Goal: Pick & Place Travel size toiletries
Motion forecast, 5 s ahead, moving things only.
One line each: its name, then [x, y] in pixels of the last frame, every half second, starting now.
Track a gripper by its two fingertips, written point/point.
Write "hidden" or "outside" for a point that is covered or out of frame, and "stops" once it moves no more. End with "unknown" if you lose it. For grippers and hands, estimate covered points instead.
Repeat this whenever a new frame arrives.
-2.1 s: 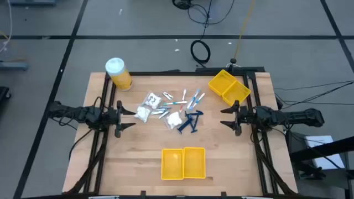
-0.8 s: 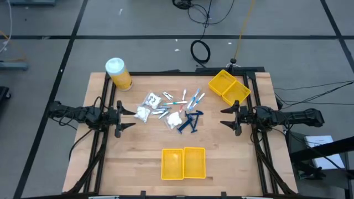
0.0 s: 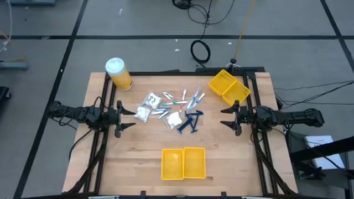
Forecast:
clear bag of cotton balls: [143, 113] [143, 113] [143, 113] [143, 113] [143, 113] [143, 113] [143, 113] [143, 113] [143, 113] [150, 109] [162, 104]
robot's left gripper: [137, 115]/[137, 124] [137, 115]/[137, 124] [137, 115]/[137, 124] [135, 107]/[137, 117] [135, 106]/[136, 114] [139, 108]/[142, 114] [133, 113]/[140, 117] [137, 113]/[143, 116] [139, 116]/[141, 117] [145, 115]/[145, 115] [160, 105]/[160, 105]

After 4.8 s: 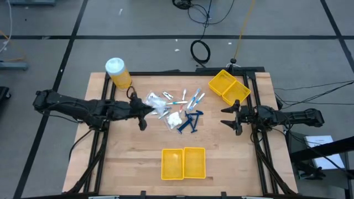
clear bag of cotton balls: [158, 106] [171, 100] [182, 101] [192, 103] [195, 104] [195, 104] [195, 104] [195, 104] [196, 103] [199, 96] [209, 84]
robot's left gripper: [157, 108]/[157, 108] [169, 100]/[169, 101] [180, 102]/[180, 103] [190, 104]/[190, 104] [193, 104]/[193, 104] [193, 103]/[193, 103] [192, 104]/[192, 104] [192, 104]/[192, 104] [192, 103]/[192, 104] [197, 99]/[199, 111] [186, 89]/[191, 101]
robot's right gripper: [220, 123]/[220, 113] [220, 123]/[219, 113] [222, 119]/[222, 109] [223, 113]/[223, 105] [222, 108]/[223, 101] [207, 109]/[211, 99] [201, 111]/[204, 101] [200, 109]/[202, 103] [201, 106]/[201, 106] [202, 100]/[202, 100] [214, 86]/[214, 86]

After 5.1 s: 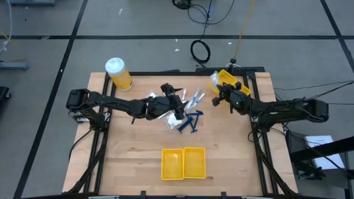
clear bag of cotton balls: [214, 80] [225, 75] [223, 81] [225, 83] stops
robot's left gripper: [183, 89]/[188, 100] [180, 86]/[186, 96] [182, 87]/[188, 97] [179, 89]/[185, 99] [153, 94]/[160, 102] [146, 95]/[154, 101] [147, 97]/[154, 102] [148, 99]/[153, 102] [151, 99]/[151, 100] [148, 97]/[149, 98] [140, 94]/[147, 100]
robot's right gripper: [218, 84]/[218, 84] [226, 81]/[226, 81] [223, 82]/[227, 80] [217, 80]/[224, 77] [205, 98]/[207, 93] [203, 105]/[204, 98] stops

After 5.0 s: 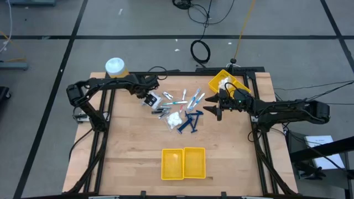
clear bag of cotton balls: [153, 101] [153, 101] [156, 102] [164, 99] [177, 100] [184, 107] [184, 108] [184, 108] [184, 107] [196, 95] [215, 80]
robot's left gripper: [140, 94]/[147, 100] [145, 94]/[152, 100] [149, 99]/[153, 103] [155, 98]/[155, 98] [171, 99]/[171, 99] [182, 106]/[182, 106] [182, 107]/[182, 107] [182, 106]/[182, 107] [187, 104]/[187, 108] [187, 94]/[190, 104] [182, 89]/[185, 99]
robot's right gripper: [203, 107]/[204, 100] [203, 107]/[204, 100] [203, 107]/[204, 100] [203, 107]/[204, 100] [202, 108]/[203, 101] [195, 110]/[196, 101] [184, 111]/[186, 102] [184, 108]/[185, 105] [186, 106]/[186, 105] [199, 92]/[199, 92] [218, 78]/[218, 78]

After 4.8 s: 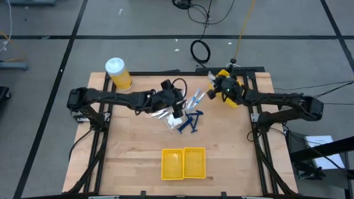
clear bag of cotton balls: [212, 78] [220, 81] [221, 82] [221, 83] [221, 84] [221, 84] [222, 82] stops
robot's left gripper: [183, 90]/[186, 99] [182, 89]/[186, 99] [182, 89]/[186, 99] [182, 89]/[186, 99] [182, 89]/[186, 98] [181, 89]/[185, 98] [181, 90]/[185, 99] [181, 90]/[185, 99] [181, 90]/[184, 100] [180, 92]/[183, 101] [170, 108]/[172, 116]
robot's right gripper: [214, 79]/[214, 79] [221, 80]/[221, 80] [222, 81]/[224, 80] [220, 76]/[227, 73] [218, 80]/[221, 78] [224, 84]/[224, 84] [224, 79]/[224, 79] [231, 82]/[231, 82] [230, 83]/[230, 83] [229, 75]/[229, 75] [210, 82]/[210, 82]

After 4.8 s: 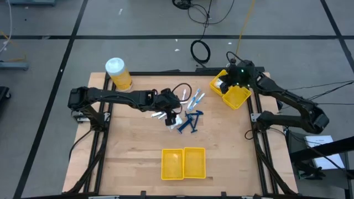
clear bag of cotton balls: [174, 120] [174, 120] [174, 120] [174, 120] [175, 119] [180, 110] [185, 103] [187, 100] [188, 100] [188, 100] [193, 95]
robot's left gripper: [177, 103]/[179, 113] [166, 116]/[168, 124] [171, 118]/[173, 126] [169, 118]/[171, 126] [169, 121]/[169, 122] [175, 109]/[175, 109] [182, 99]/[182, 100] [182, 100]/[182, 100] [182, 100]/[182, 100] [185, 103]/[186, 105] [180, 94]/[184, 105]
robot's right gripper: [218, 78]/[218, 78] [205, 88]/[205, 86] [199, 100]/[199, 91] [197, 103]/[197, 93] [198, 104]/[198, 94] [198, 107]/[198, 98] [196, 107]/[197, 99] [185, 106]/[186, 98] [184, 104]/[185, 100] [185, 102]/[185, 101] [189, 98]/[189, 97]

